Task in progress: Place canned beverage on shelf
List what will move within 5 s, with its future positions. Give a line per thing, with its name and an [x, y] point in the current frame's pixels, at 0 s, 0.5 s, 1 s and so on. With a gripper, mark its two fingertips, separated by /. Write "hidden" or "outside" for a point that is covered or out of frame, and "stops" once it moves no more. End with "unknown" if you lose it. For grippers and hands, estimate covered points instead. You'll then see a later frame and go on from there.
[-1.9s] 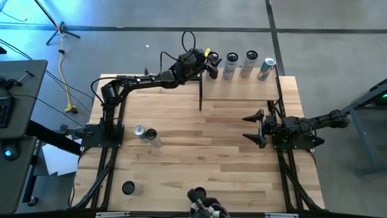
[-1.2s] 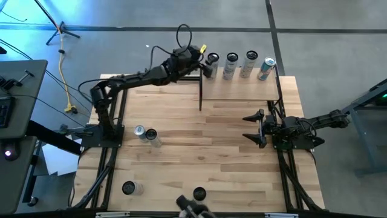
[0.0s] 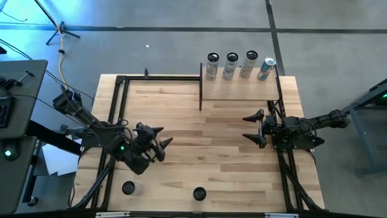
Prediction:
robot's left gripper: [164, 128]/[172, 137] [167, 142]/[173, 151] [149, 139]/[156, 146] [131, 131]/[140, 135] [132, 123]/[141, 128] [136, 125]/[145, 131] [136, 127]/[145, 132] [134, 127]/[144, 132] [133, 127]/[144, 133] [135, 128]/[144, 133] [140, 126]/[146, 129]

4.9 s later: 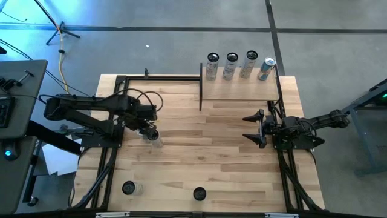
blue and silver can: [144, 132] hidden hidden [149, 84] hidden [148, 105] [148, 112] [147, 113] [150, 113] [163, 103] [171, 98]
robot's left gripper: [139, 129]/[144, 132] [143, 115]/[147, 117] [145, 115]/[149, 117] [148, 107]/[152, 111] [145, 94]/[148, 104] [147, 96]/[150, 106] [151, 104]/[153, 113] [152, 108]/[155, 116] [154, 109]/[157, 113] [167, 93]/[169, 98] [172, 90]/[175, 94]

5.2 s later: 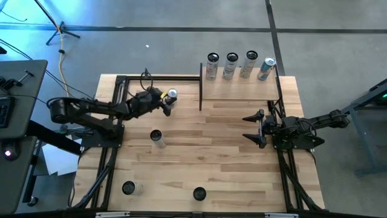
blue and silver can: [171, 98] [175, 104] [181, 108] [183, 110] [183, 110] [184, 111] [184, 111] [184, 111] [185, 111] [196, 116] [207, 119]
robot's left gripper: [171, 93]/[175, 96] [174, 98]/[178, 102] [181, 102]/[184, 106] [182, 104]/[186, 110] [183, 103]/[188, 110] [182, 105]/[187, 111] [181, 102]/[187, 109] [181, 101]/[188, 108] [184, 101]/[189, 107] [198, 107]/[202, 113] [209, 110]/[213, 117]

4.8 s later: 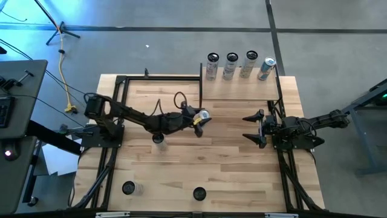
blue and silver can: [204, 119] [212, 119] [218, 121] [220, 122] [227, 121] [231, 121] stops
robot's left gripper: [205, 109]/[209, 115] [216, 112]/[219, 118] [222, 111]/[225, 119] [223, 113]/[226, 120] [230, 113]/[233, 120] [236, 114]/[238, 120] [235, 111]/[238, 118] [234, 110]/[239, 119] [206, 109]/[212, 119] [167, 124]/[175, 134] [160, 133]/[168, 143]

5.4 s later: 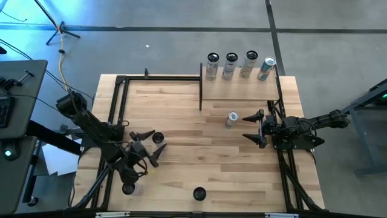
silver can with black lid: [160, 142] [160, 142] [161, 140] [168, 137] [185, 131] [202, 125] [211, 124] stops
robot's left gripper: [156, 131]/[166, 143] [155, 127]/[165, 139] [161, 133]/[168, 141] [170, 130]/[175, 137] [188, 121]/[191, 129] [210, 119]/[211, 127] [217, 120]/[218, 128] [216, 118]/[216, 126] [216, 115]/[217, 127] [201, 107]/[203, 122] [183, 139]/[186, 156]

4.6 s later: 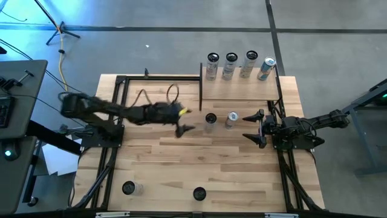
silver can with black lid: [200, 194] [200, 194] [200, 194] [200, 194] [200, 194] [201, 190] [205, 181] [214, 160] [222, 144] stops
robot's left gripper: [193, 111]/[196, 126] [184, 145]/[187, 162] [191, 167]/[193, 188] [199, 184]/[201, 206] [202, 182]/[204, 203] [203, 179]/[206, 196] [210, 178]/[211, 188] [226, 153]/[225, 162] [228, 139]/[227, 148] [226, 138]/[226, 150] [213, 138]/[217, 151]

